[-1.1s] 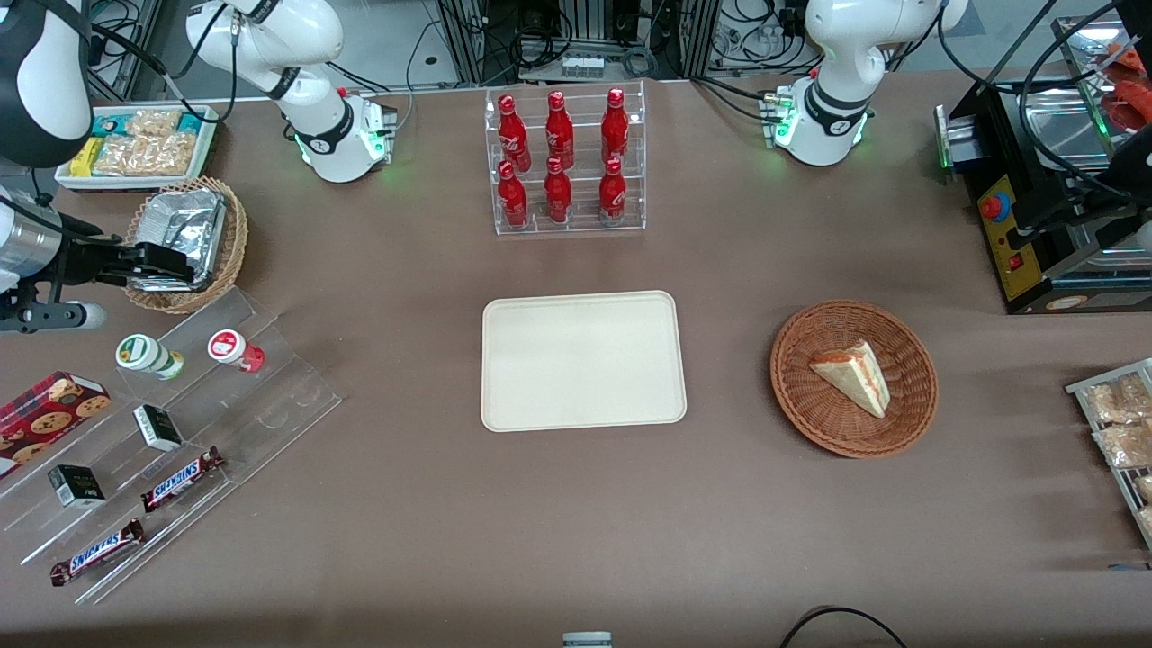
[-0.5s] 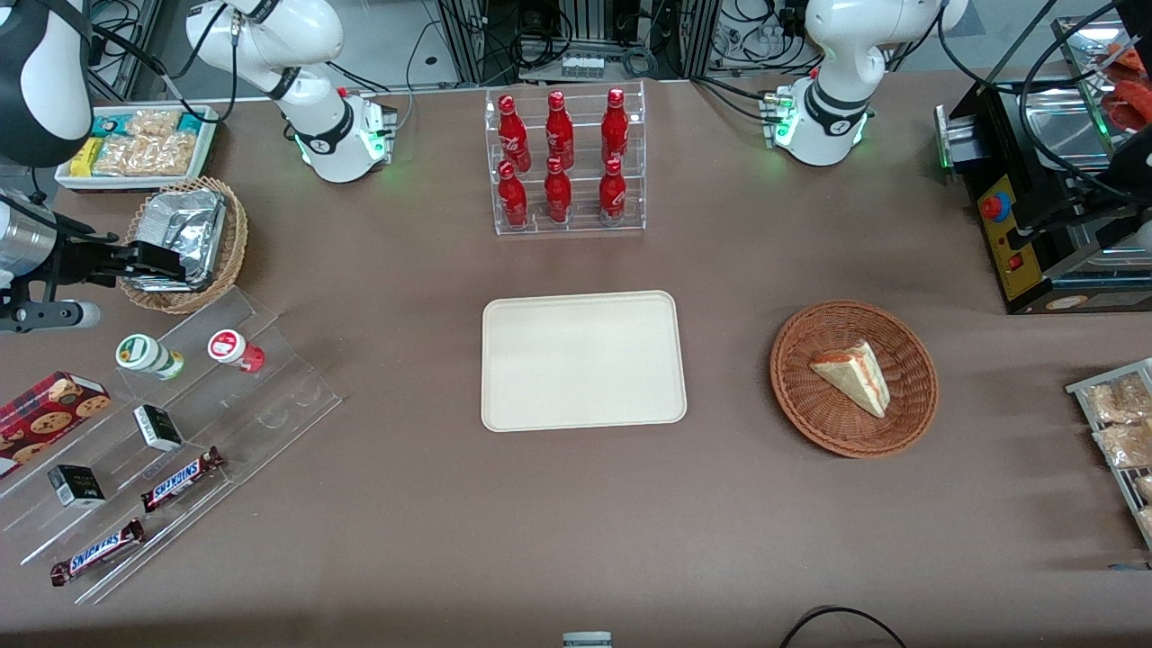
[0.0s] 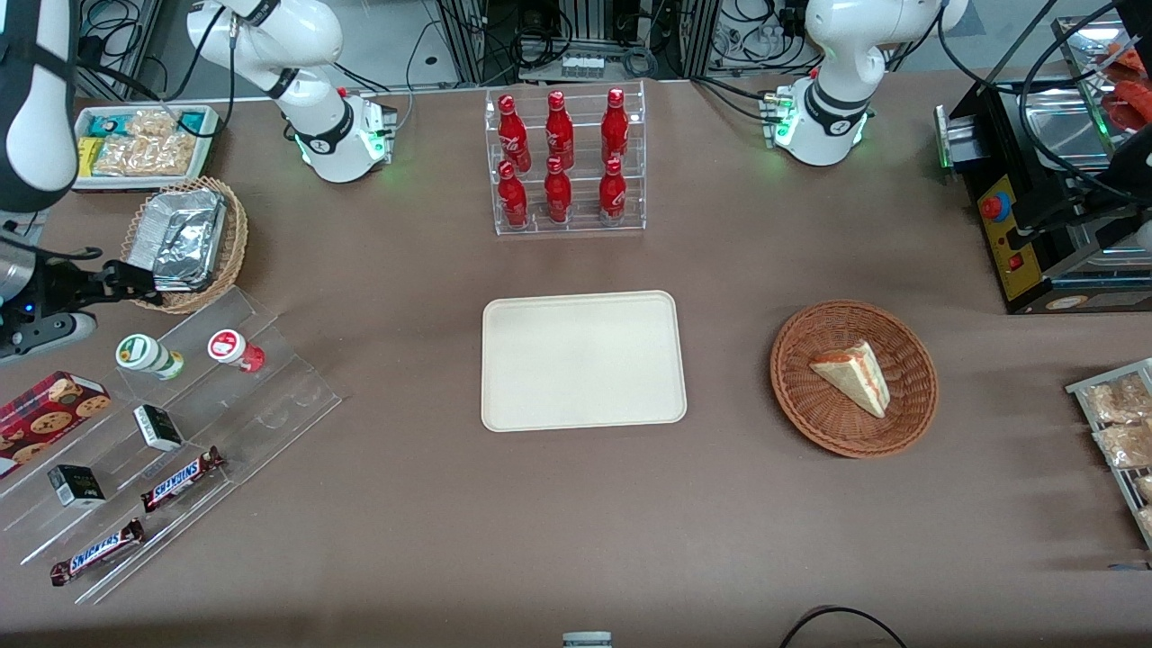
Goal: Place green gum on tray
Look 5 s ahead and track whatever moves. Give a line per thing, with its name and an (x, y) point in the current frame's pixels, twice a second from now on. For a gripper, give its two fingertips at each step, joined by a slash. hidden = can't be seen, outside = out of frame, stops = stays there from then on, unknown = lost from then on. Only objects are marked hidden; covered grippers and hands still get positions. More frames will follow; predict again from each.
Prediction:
green gum canister with white lid: (149, 356) (149, 356) (149, 356) (146, 358) (141, 361) (152, 361) (229, 357) (329, 351) hidden hidden hidden
gripper: (97, 323)/(158, 302) (79, 361)/(133, 322) (99, 366)/(148, 328) (115, 369)/(162, 334) (129, 365)/(159, 343) (115, 371)/(147, 346) (200, 366)/(231, 343) (345, 351)/(376, 334) (457, 342)/(490, 333) (527, 337)/(557, 334) (558, 344)/(588, 342)

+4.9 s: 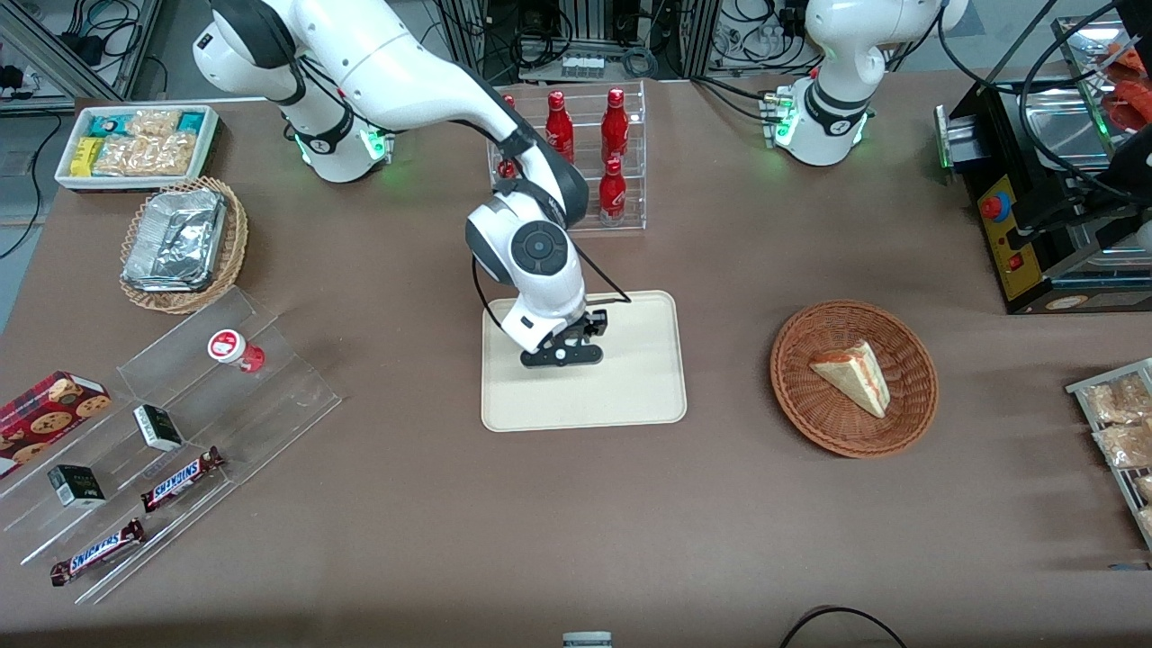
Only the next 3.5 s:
gripper: (557, 341)/(587, 338) (556, 352)/(590, 350) (550, 355)/(597, 349) (544, 353)/(593, 346) (497, 329)/(551, 317) (397, 339)/(454, 322) (271, 348)/(332, 340) (176, 337)/(237, 329)

